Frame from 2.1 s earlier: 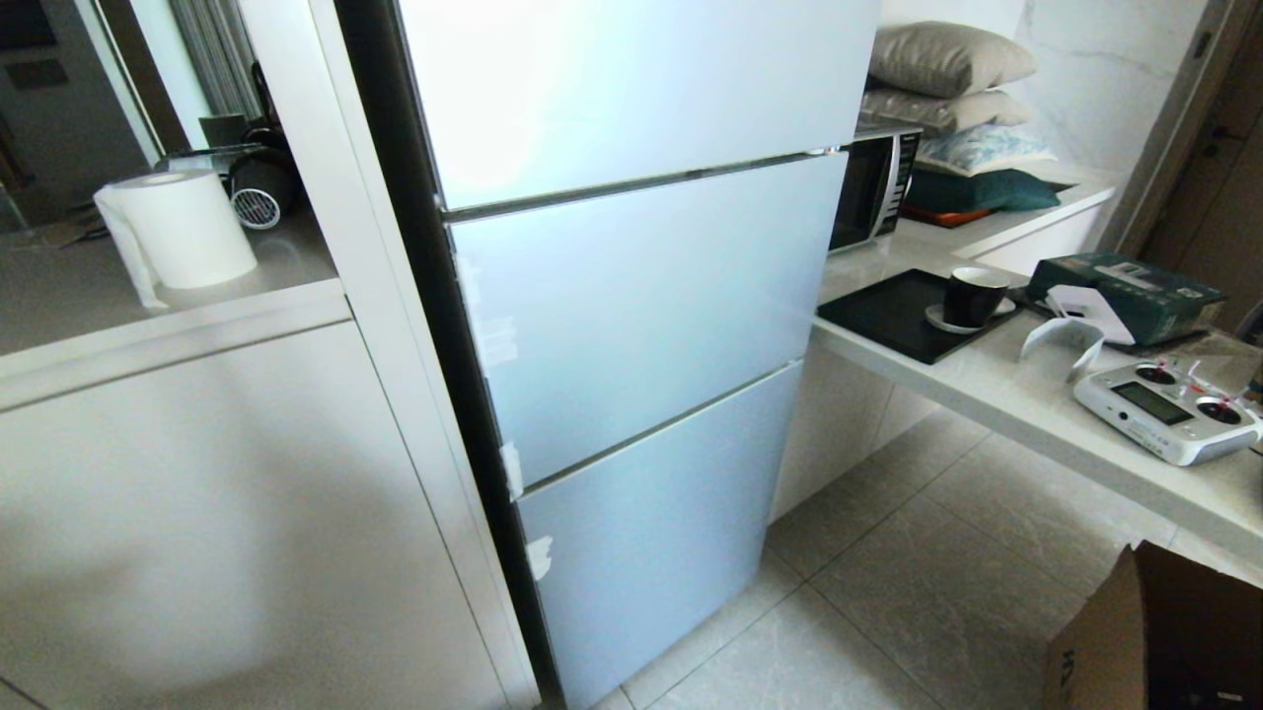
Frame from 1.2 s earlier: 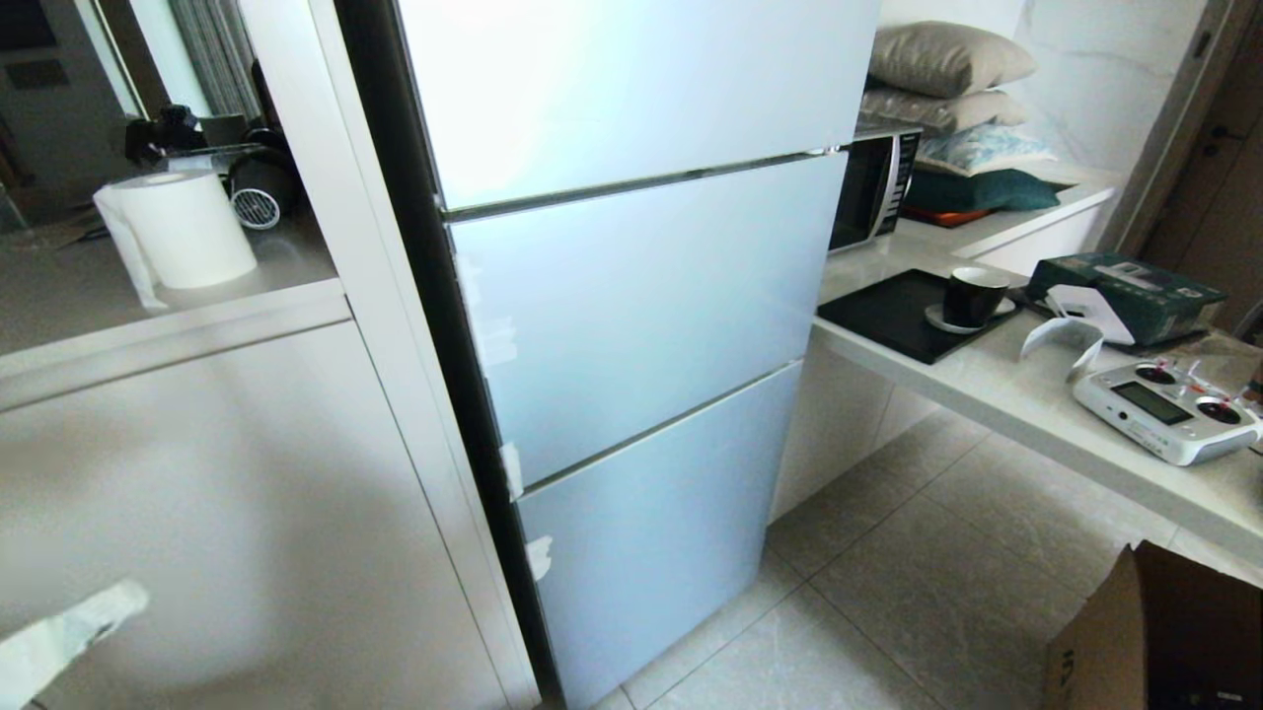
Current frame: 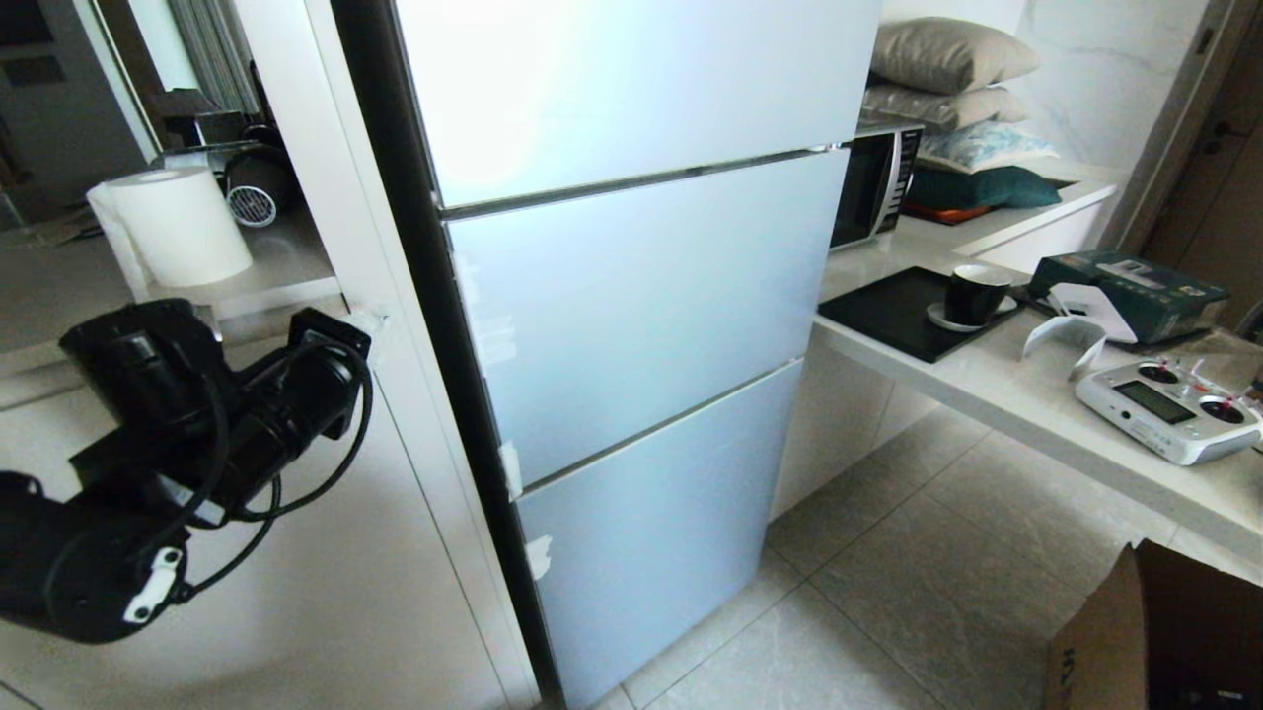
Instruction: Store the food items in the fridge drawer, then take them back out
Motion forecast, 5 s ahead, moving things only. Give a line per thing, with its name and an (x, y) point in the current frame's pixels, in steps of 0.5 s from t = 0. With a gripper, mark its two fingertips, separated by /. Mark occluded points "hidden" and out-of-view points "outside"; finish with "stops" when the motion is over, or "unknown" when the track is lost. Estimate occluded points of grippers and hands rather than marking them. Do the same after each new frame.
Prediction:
silver fridge door: (651, 312) (651, 312) (651, 312) (651, 312) (682, 329) (715, 347) (748, 365) (888, 351) (1028, 337) stops
robot's left gripper: (364, 342)/(379, 305) (397, 282)/(397, 279) (430, 281)/(431, 279) (466, 287)/(467, 284) (509, 305)/(511, 303) (535, 337)/(537, 335) (592, 393)/(594, 390) (546, 385)/(549, 383) (298, 307)/(303, 307) outside (7, 624)/(11, 625)

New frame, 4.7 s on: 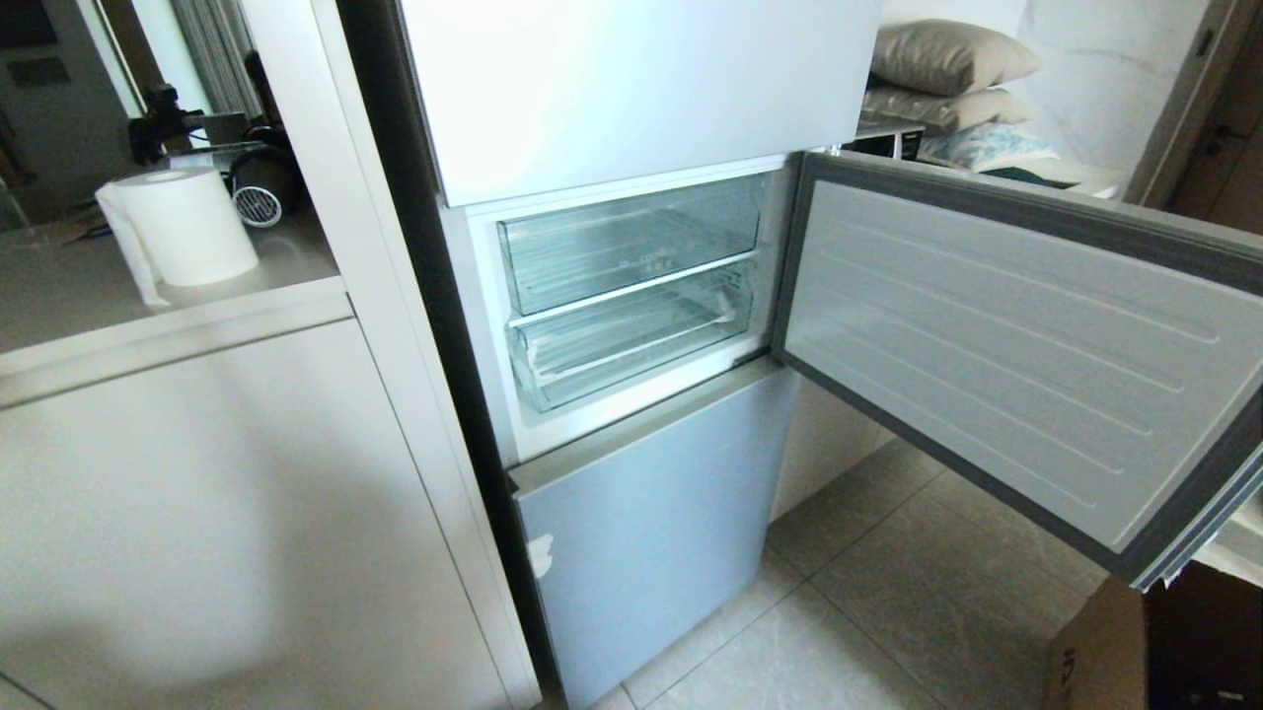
silver fridge door: (1026, 339) (1020, 348) (1014, 354) (1008, 358) (1006, 359) (1011, 353) (1019, 342) (1028, 330) stops
robot's right gripper: outside outside outside outside (1150, 393)/(1152, 393) (1100, 346)/(1102, 346) (1100, 356)/(1102, 356) (1157, 434)/(1160, 434) (1223, 589)/(1226, 589) outside outside

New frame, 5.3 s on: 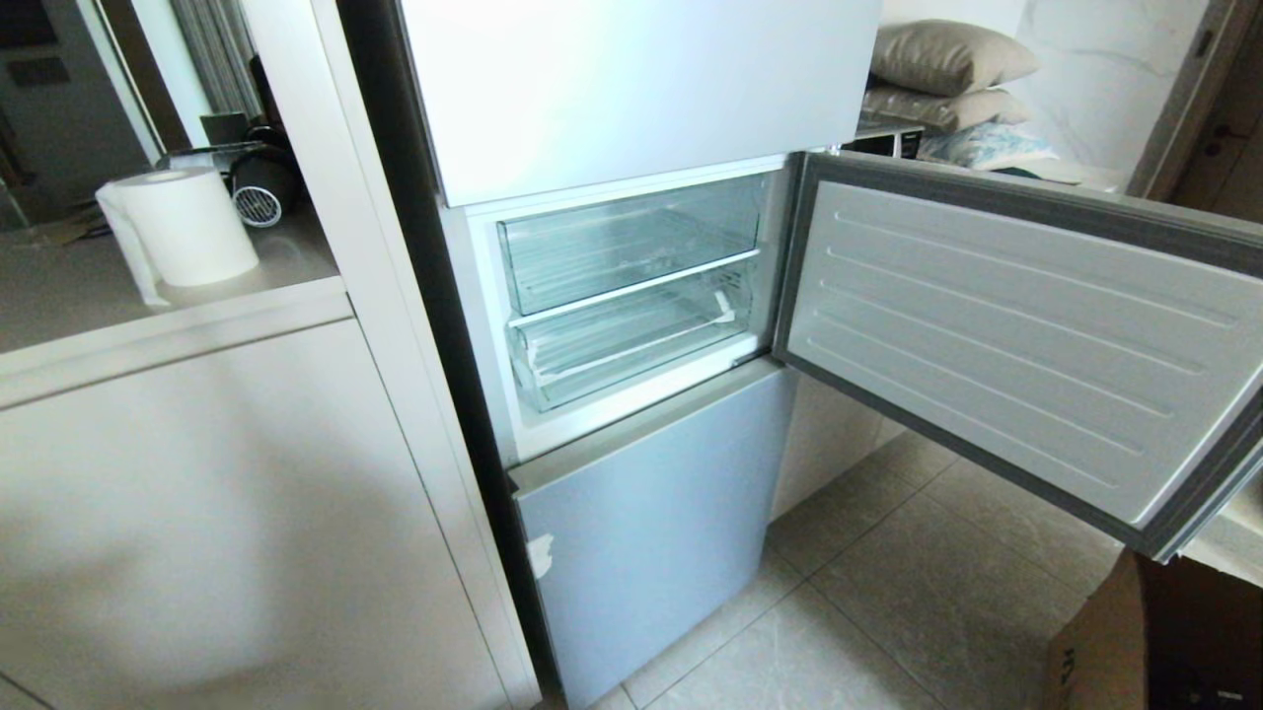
silver fridge door: (1030, 329) (1064, 339) (1166, 363) (1246, 436) hidden hidden hidden hidden hidden hidden hidden
clear plastic fridge drawer: (634, 333) (661, 330) (822, 340) (1019, 378) (1067, 390) (1077, 392) stops
robot's right gripper: outside (795, 466)/outside outside outside outside outside (1069, 386)/(1155, 392) (952, 359)/(1038, 367) (931, 377)/(1018, 382) (916, 365)/(998, 372) (900, 360)/(977, 370)

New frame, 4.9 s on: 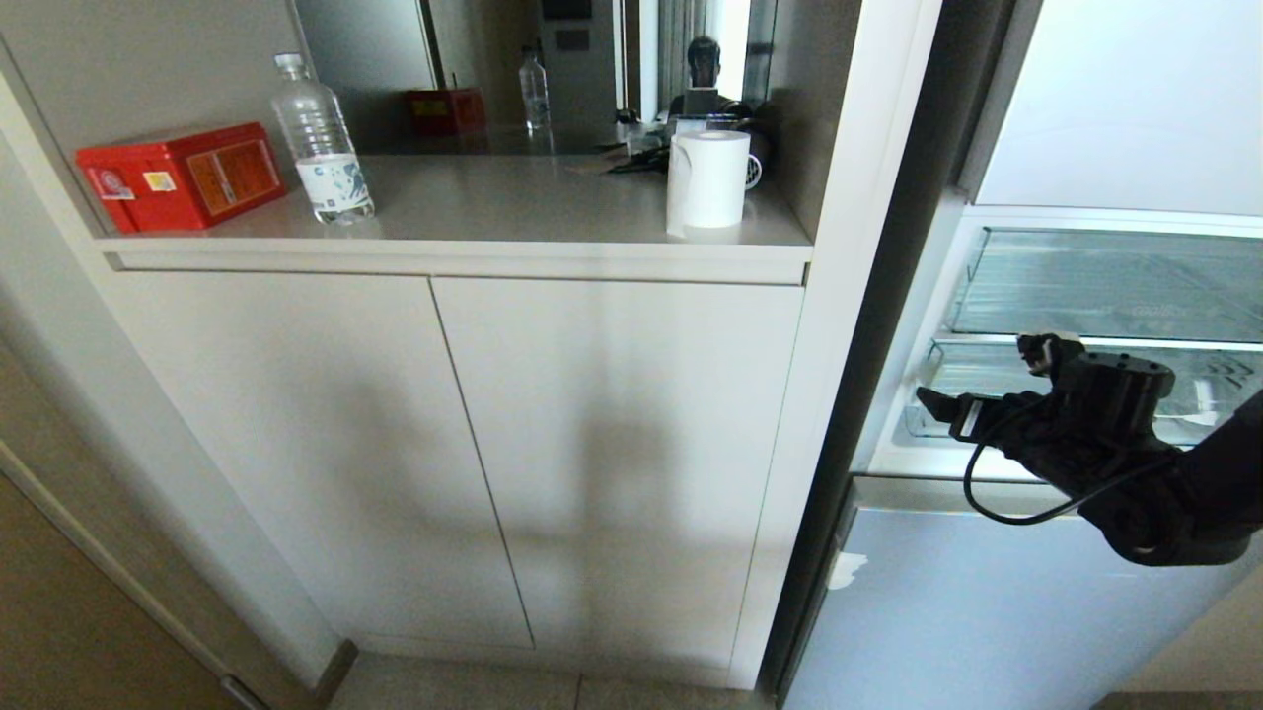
clear plastic fridge drawer: (1077, 392) (1077, 392) (1077, 392) (1077, 392) (1077, 392) (1080, 395) (1091, 407) (1101, 418) (1102, 419) (1103, 420) (1113, 438)
robot's right gripper: (904, 364)/(982, 373) (894, 355)/(969, 366) (897, 353)/(971, 365) (891, 353)/(944, 361) (891, 356)/(893, 356) (897, 366)/(899, 367) (931, 387)/(933, 388) (954, 414)/(1002, 419) (1017, 345)/(1101, 361) (999, 326)/(1090, 337) (977, 378)/(1067, 384)

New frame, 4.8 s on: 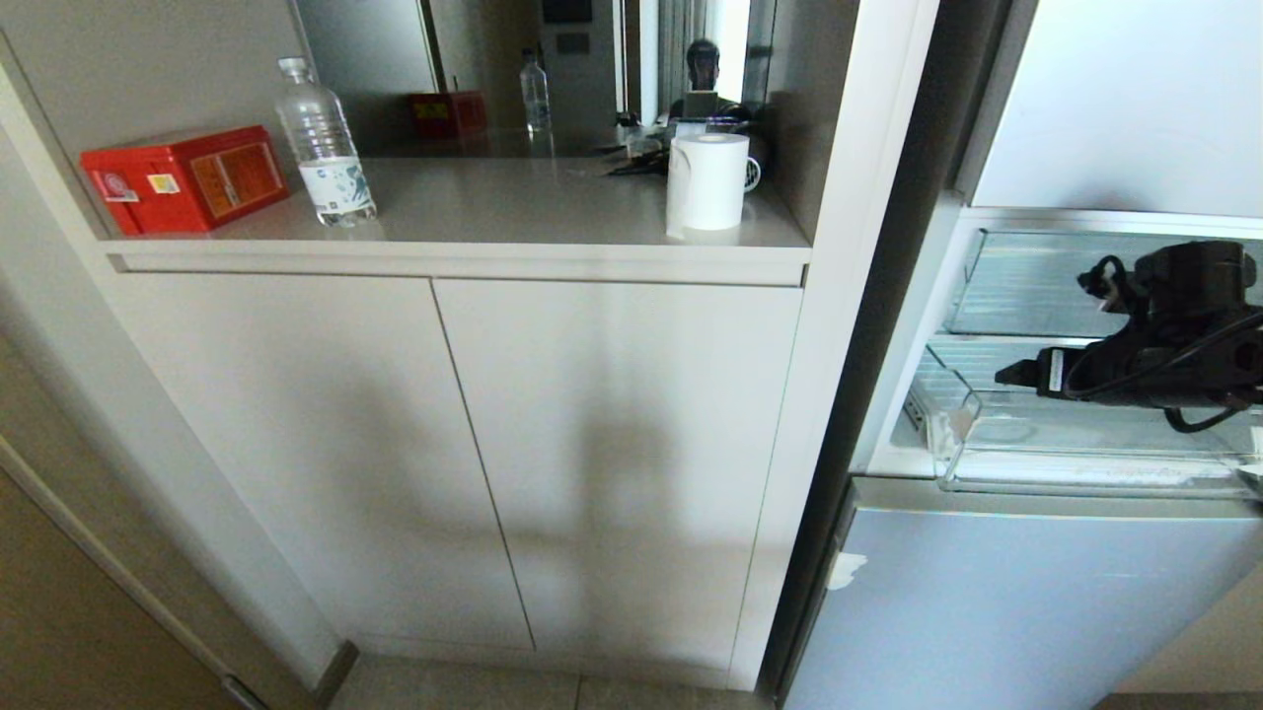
clear plastic fridge drawer: (1103, 420) (1128, 466) (1137, 482) (1137, 483) (1137, 483) (1137, 483) (1137, 483) (1137, 483) (1137, 483) (1131, 481) (963, 424)
robot's right gripper: (979, 349)/(1068, 358) (993, 397)/(1090, 405) (1045, 414)/(1155, 426) (1087, 448)/(1204, 461) (1107, 366)/(1225, 387) (1223, 389)/outside (1234, 605)/outside outside outside stops

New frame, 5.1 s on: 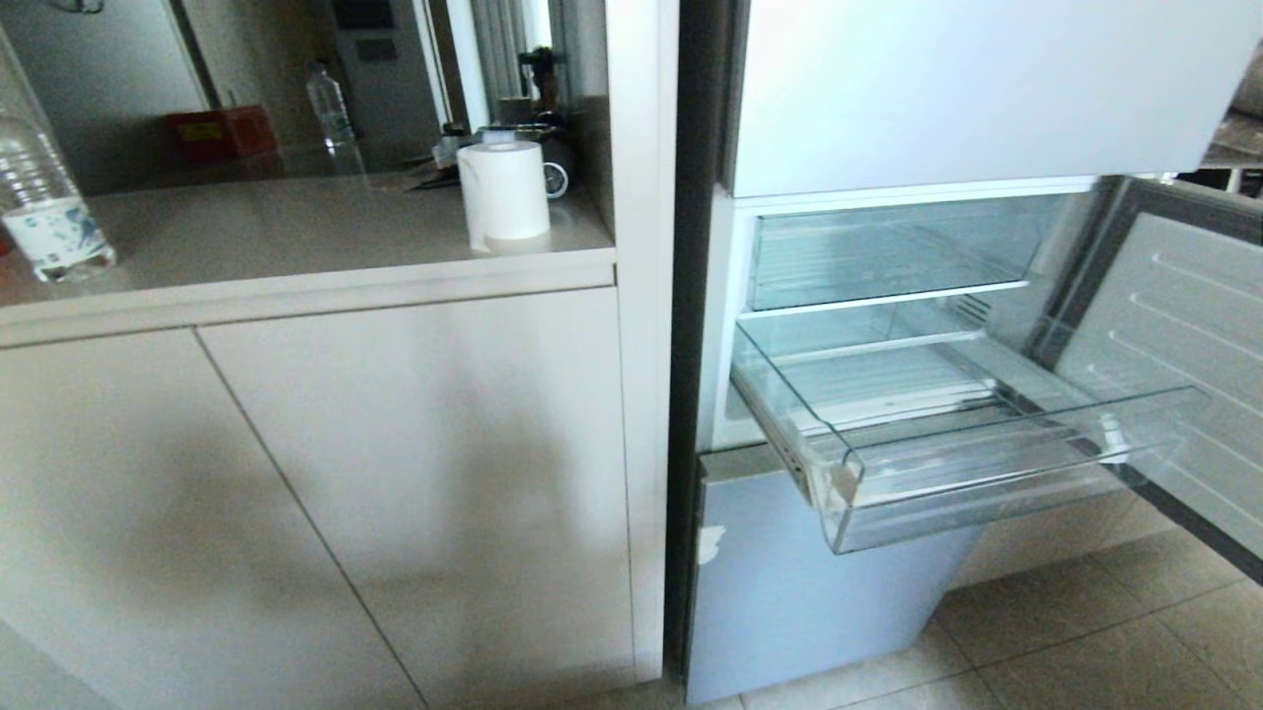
silver fridge door: (1190, 365) (1095, 349) (1067, 343) stops
clear plastic fridge drawer: (939, 416) (784, 397) (736, 391) stops

